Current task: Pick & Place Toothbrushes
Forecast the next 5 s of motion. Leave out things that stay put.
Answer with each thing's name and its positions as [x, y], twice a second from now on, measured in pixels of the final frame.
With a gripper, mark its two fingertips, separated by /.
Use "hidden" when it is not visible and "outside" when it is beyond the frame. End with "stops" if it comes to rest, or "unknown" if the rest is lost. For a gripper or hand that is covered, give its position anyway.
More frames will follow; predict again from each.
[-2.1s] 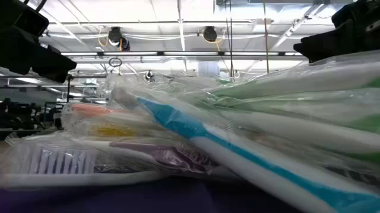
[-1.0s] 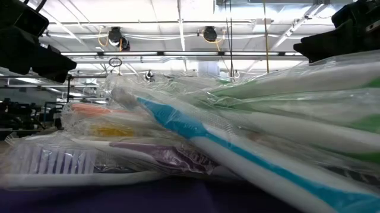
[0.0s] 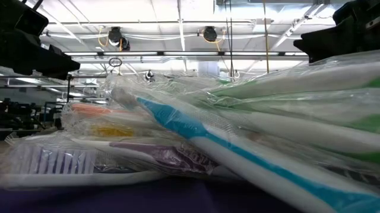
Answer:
robot's left gripper: [77, 65]/[67, 61] [77, 64]/[67, 61] [84, 40]/[76, 34] [87, 40]/[80, 35] [87, 39]/[80, 33] stops
robot's right gripper: [302, 47]/[296, 52] [303, 30]/[297, 38] [307, 50]/[298, 60] [281, 39]/[272, 53] [255, 46]/[246, 64] [234, 47]/[224, 70] [229, 49]/[220, 70] [224, 77]/[218, 92] [228, 73]/[222, 89] [232, 69]/[225, 87] [218, 82]/[213, 99]

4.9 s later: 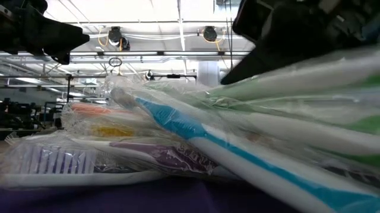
green and white wrapped toothbrush: [247, 98] [244, 99] [241, 91] [226, 36] [196, 21] [190, 17] [186, 15] [187, 16] [187, 18] [186, 19] [183, 23]
robot's left gripper: [87, 37]/[80, 30] [87, 37]/[80, 30] [87, 37]/[80, 30] [87, 26]/[79, 16] [96, 14]/[89, 4] [141, 8]/outside [176, 4]/outside [192, 11]/outside [193, 9]/[193, 8] [193, 9]/[193, 8] [192, 11]/[192, 11]
robot's right gripper: [220, 78]/[214, 94] [221, 89]/[217, 98] [209, 68]/[209, 68] [194, 17]/[194, 17] [178, 2]/[178, 2] outside outside outside outside outside outside/[197, 2]

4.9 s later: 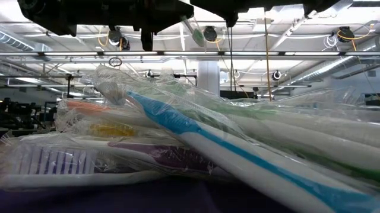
green and white wrapped toothbrush: [186, 20] [177, 31] hidden hidden hidden hidden hidden hidden hidden hidden hidden
robot's left gripper: [192, 10]/[193, 9] [187, 40]/[187, 40] [159, 64]/[159, 64] [146, 80]/[147, 79] [146, 91]/[147, 90] [150, 103]/[151, 103] [150, 104]/[154, 102] [145, 105]/[154, 101] [159, 86]/[164, 78] [167, 79]/[171, 69] [168, 77]/[172, 68]
robot's right gripper: outside/[194, 1] outside outside outside outside outside outside outside [218, 35]/[214, 48] [212, 64]/[207, 81] [202, 78]/[197, 99]

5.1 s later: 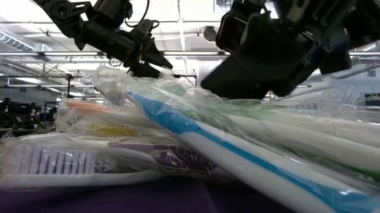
green and white wrapped toothbrush: [230, 106] [230, 106] [230, 106] [226, 108] [225, 102] [229, 75] [212, 50] [193, 28] [193, 16] [192, 11] [192, 11]
robot's left gripper: [168, 78]/[172, 68] [168, 78]/[172, 68] [167, 78]/[172, 68] [167, 78]/[172, 68] [167, 78]/[172, 68] [167, 78]/[172, 68] [170, 74]/[174, 64] [176, 59]/[178, 49] [182, 21]/[180, 6] [185, 12]/outside [196, 23]/[196, 6]
robot's right gripper: [201, 82]/[197, 103] [200, 71]/[194, 95] [198, 77]/[194, 99] [186, 95]/[184, 103] [183, 97]/[183, 97] [184, 46]/[184, 46] [186, 35]/[186, 35] [192, 9]/[192, 9] outside outside outside

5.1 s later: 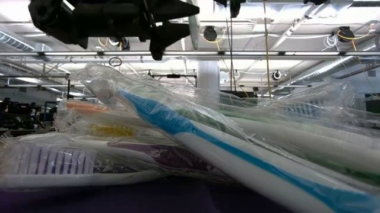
green and white wrapped toothbrush: [192, 11] [192, 11] [193, 12] [193, 12] [186, 8] [166, 22] hidden hidden hidden hidden hidden
robot's left gripper: [199, 27]/[199, 11] [201, 29]/[201, 21] [201, 26]/[201, 24] [201, 27]/[201, 26] [195, 26]/[195, 24] [165, 58]/[165, 58] [149, 83]/[150, 83] [142, 95]/[144, 94] [143, 106]/[147, 105] [145, 107]/[149, 106] [163, 102]/[166, 99]
robot's right gripper: outside outside outside outside outside/[204, 8] outside/[206, 2] outside outside outside/[211, 3] outside/[211, 4] [217, 1]/[215, 15]

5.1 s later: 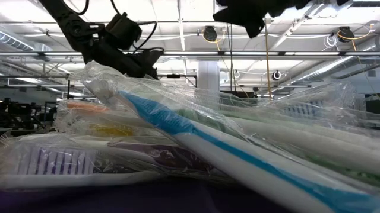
robot's left gripper: [167, 98]/[170, 96] [175, 89]/[177, 85] [180, 76]/[181, 71] [181, 74]/[182, 69] [181, 74]/[182, 69] [181, 74]/[182, 69] [181, 72]/[183, 66] [185, 49]/[185, 41] [183, 50]/[182, 29] [181, 45]/[177, 23] [175, 45]/[174, 38]
robot's right gripper: [221, 6]/[217, 20] [247, 51]/[235, 62] [276, 99]/[263, 104] [281, 109]/[266, 115] [276, 128]/[266, 132] [270, 130]/[270, 130] [259, 91]/[259, 91] [244, 51]/[244, 52] [236, 48]/[236, 48] [224, 46]/[224, 46] [220, 40]/[220, 40]

